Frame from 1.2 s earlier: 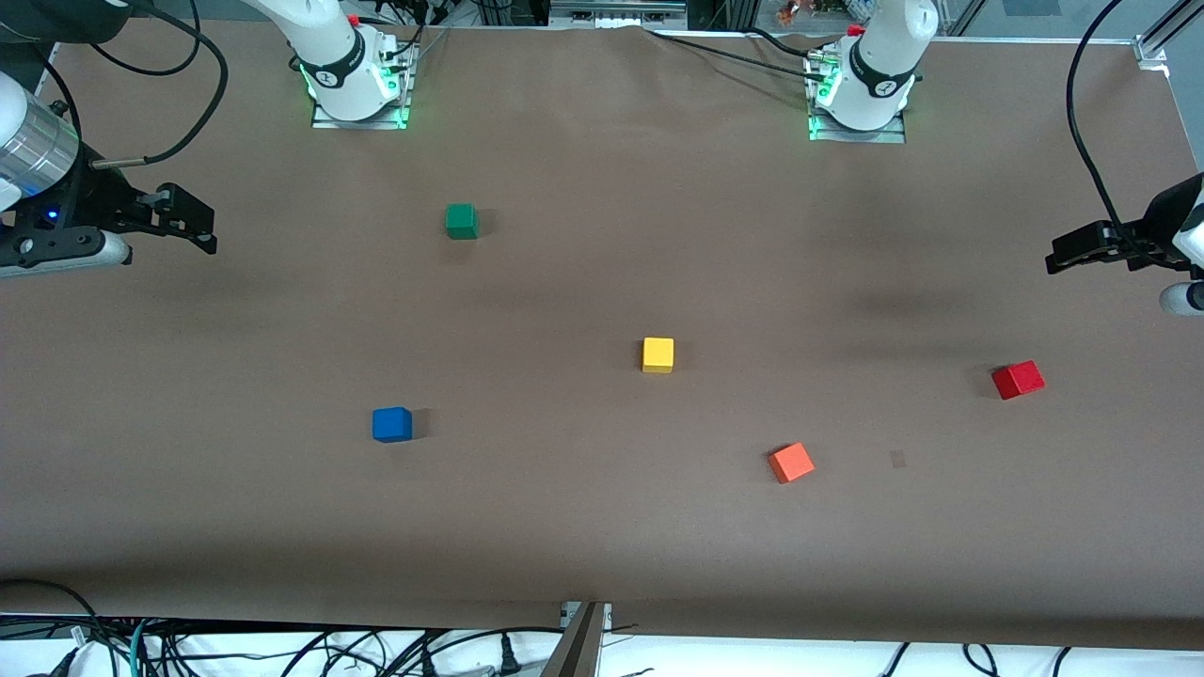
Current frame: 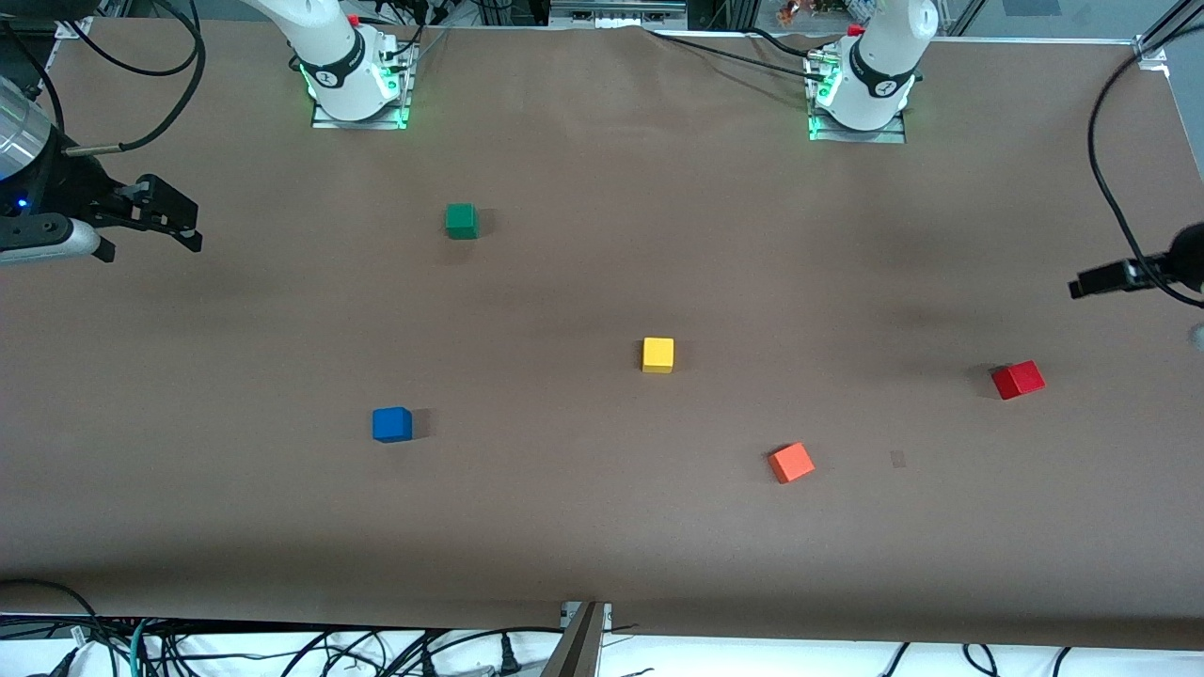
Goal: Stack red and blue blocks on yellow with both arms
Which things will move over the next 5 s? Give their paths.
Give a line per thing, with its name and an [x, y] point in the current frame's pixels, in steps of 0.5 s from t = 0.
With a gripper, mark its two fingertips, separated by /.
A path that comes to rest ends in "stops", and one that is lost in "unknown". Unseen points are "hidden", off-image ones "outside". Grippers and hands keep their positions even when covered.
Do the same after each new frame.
red block: [1018, 380] [1018, 380] [1018, 380] [1018, 380] [1018, 380] [988, 392] [862, 378] [729, 356] [675, 346] [668, 346] [662, 346]
robot's left gripper: [1077, 294]/[1145, 283] [1061, 371]/[1116, 358] [1025, 387]/[1073, 374] [1007, 385]/[1053, 372] [1007, 382]/[1039, 374] [988, 397]/[1017, 392] [859, 386]/[890, 385] [701, 339]/[732, 344] [656, 325]/[685, 331] [650, 328]/[679, 334] [643, 334]/[673, 339]
robot's right gripper: [116, 257]/[196, 248] [123, 257]/[201, 247] [128, 260]/[207, 251] [204, 300]/[273, 289] [301, 392]/[358, 383] [356, 419]/[407, 412] [367, 426]/[410, 420] [376, 427]/[405, 423] [369, 418]/[401, 413] stops

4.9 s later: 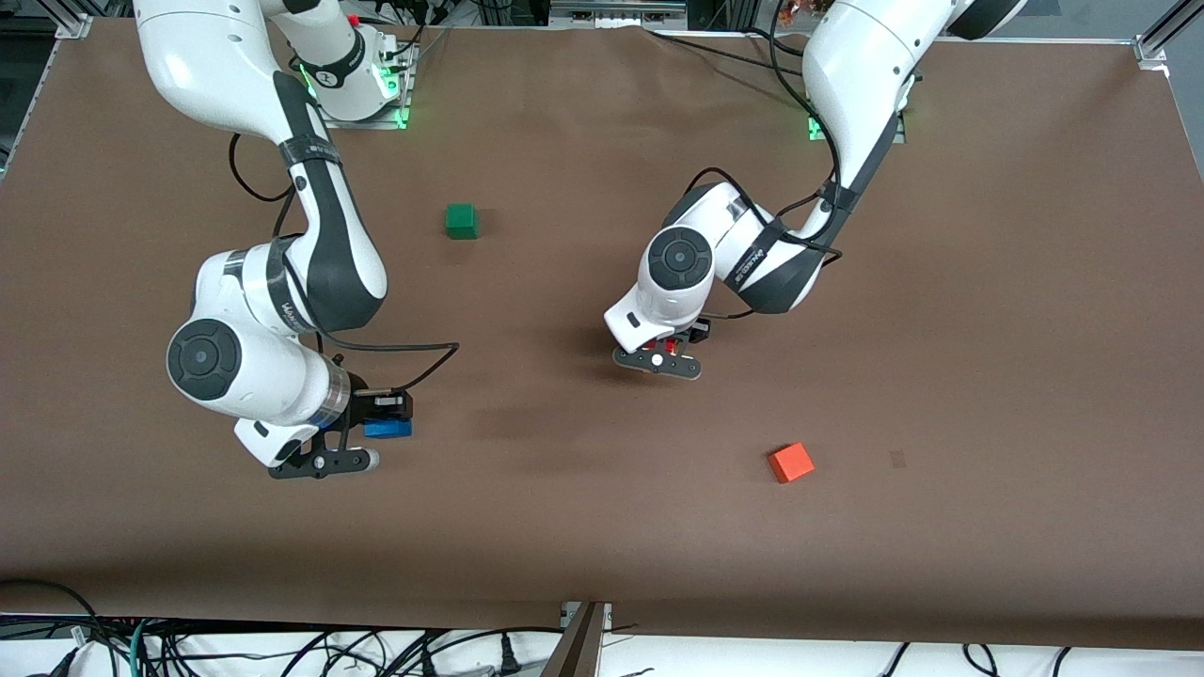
blue block: [388, 419] [389, 419] [414, 411] [476, 387] [538, 364] [622, 344] [658, 342] stops
robot's left gripper: [644, 332]/[673, 338] [646, 338]/[675, 343] [647, 340]/[677, 345] [655, 351]/[713, 357] [794, 397]/[863, 388] [953, 383]/[1029, 376] [1053, 343]/[1123, 340] [1022, 293]/[1095, 289] [1007, 279]/[1081, 273] stops
robot's right gripper: [369, 420]/[403, 417] [370, 419]/[403, 417] [383, 416]/[416, 415] [400, 411]/[433, 411] [504, 369]/[537, 377] [621, 330]/[653, 339] [645, 341]/[675, 350] [649, 332]/[678, 341] [646, 332]/[677, 342] [634, 326]/[685, 344] [547, 329]/[603, 356]

